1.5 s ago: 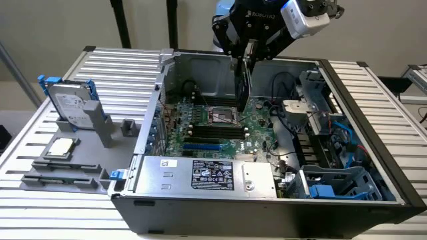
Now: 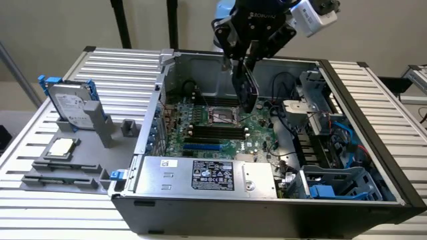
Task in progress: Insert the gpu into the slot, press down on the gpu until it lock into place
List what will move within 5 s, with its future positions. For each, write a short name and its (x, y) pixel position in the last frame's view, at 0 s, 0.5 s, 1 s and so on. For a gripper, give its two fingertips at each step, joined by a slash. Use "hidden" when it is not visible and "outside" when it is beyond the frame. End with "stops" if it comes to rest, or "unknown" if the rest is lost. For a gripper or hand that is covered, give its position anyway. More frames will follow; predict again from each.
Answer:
gripper: (245, 73)/(236, 73) (244, 73)/(236, 74) (243, 74)/(236, 75) (243, 75)/(235, 76) (243, 76)/(236, 78) (243, 77)/(237, 80) (244, 79)/(238, 82) (244, 80)/(239, 83) (245, 80)/(241, 84) stops

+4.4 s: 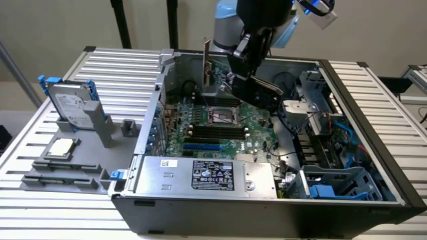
graphics card: (243, 86) (242, 87) (241, 88) (240, 90) (238, 92) (236, 94) (235, 96) (233, 98) (231, 100) (227, 102) (223, 103)
gripper: (245, 81)/(241, 85) (244, 81)/(241, 86) (243, 82)/(241, 87) (242, 84)/(240, 89) (241, 86)/(240, 91) (239, 88)/(239, 94) (238, 91)/(238, 96) (235, 93)/(235, 99) stops

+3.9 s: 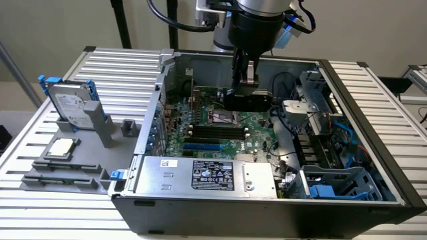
graphics card: (232, 99) (228, 101) (224, 103) (220, 105) (216, 107) (212, 110) (209, 115) (208, 118) (207, 122) (206, 124) (206, 126)
gripper: (234, 94)/(235, 99) (234, 94)/(235, 99) (234, 94)/(235, 99) (229, 95)/(229, 101) (220, 99)/(220, 104) (216, 103)/(216, 109) (214, 108)/(214, 114) (213, 112)/(212, 118) (212, 116)/(211, 122) (210, 120)/(210, 126) (210, 123)/(209, 129)

